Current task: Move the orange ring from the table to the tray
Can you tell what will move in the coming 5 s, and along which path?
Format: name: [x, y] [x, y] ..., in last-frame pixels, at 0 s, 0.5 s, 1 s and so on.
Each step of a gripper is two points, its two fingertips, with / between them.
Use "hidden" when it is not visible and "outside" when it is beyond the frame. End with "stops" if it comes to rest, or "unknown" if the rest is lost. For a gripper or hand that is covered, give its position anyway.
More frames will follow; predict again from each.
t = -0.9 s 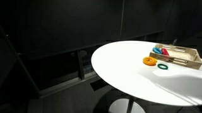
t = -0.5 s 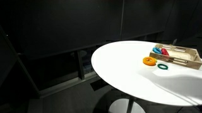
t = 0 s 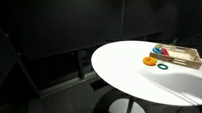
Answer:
orange ring: [149, 61] [149, 61] [149, 61] [149, 61] [149, 61] [149, 61] [149, 61] [149, 61] [149, 61] [149, 59] [148, 56]
gripper: outside [201, 18]/[188, 16] [182, 25]/[170, 26] [178, 28]/[166, 30] [177, 30]/[165, 32] [168, 42]/[157, 45] [162, 50]/[152, 53] [159, 54]/[149, 56] [159, 57]/[149, 59] [156, 60]/[151, 62] [153, 57]/[151, 57]

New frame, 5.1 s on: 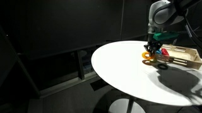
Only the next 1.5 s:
orange ring: [148, 56] [154, 48] [160, 44] [159, 48]
gripper: [153, 56]/[151, 56] [159, 49]/[156, 49] [166, 45]/[163, 45] [172, 44]/[161, 43]

